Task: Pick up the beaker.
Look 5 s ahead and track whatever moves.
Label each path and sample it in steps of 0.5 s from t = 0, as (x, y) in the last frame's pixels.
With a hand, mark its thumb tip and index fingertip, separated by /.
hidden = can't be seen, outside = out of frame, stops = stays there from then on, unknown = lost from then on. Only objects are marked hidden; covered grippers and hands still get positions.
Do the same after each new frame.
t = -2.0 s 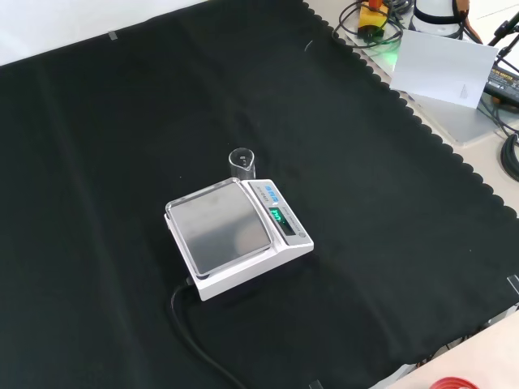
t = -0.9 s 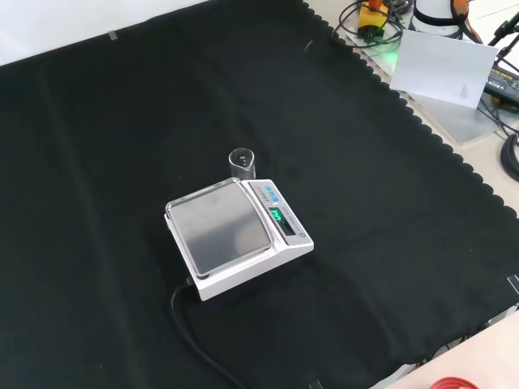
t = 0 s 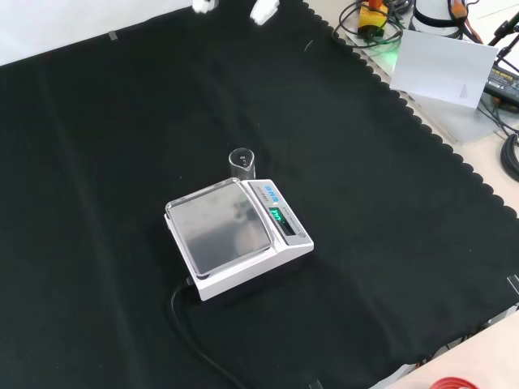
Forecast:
white five-fingered robot hand: (256, 21)/(200, 11) (247, 52)/(193, 45) (248, 70)/(195, 66) (248, 87)/(197, 87) (249, 108)/(200, 111) (251, 122)/(202, 126) (257, 131)/(199, 135) (266, 145)/(194, 145) (272, 151)/(204, 144) (271, 155)/(206, 145) (269, 158)/(205, 153)

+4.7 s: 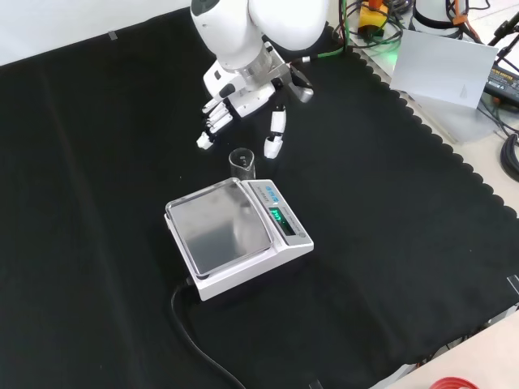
small clear glass beaker: (242, 167) (242, 167) (242, 167) (242, 167) (239, 167) (238, 167) (238, 167) (239, 166) (240, 166) (240, 161) (236, 150)
white five-fingered robot hand: (269, 156)/(204, 147) (269, 160)/(207, 157) (267, 164)/(207, 166) (262, 167)/(206, 172) (254, 164)/(208, 170) (253, 159)/(217, 165) (254, 154)/(217, 160) (255, 157)/(220, 164) (256, 161)/(223, 168) (255, 158)/(224, 165) (253, 146)/(222, 153)

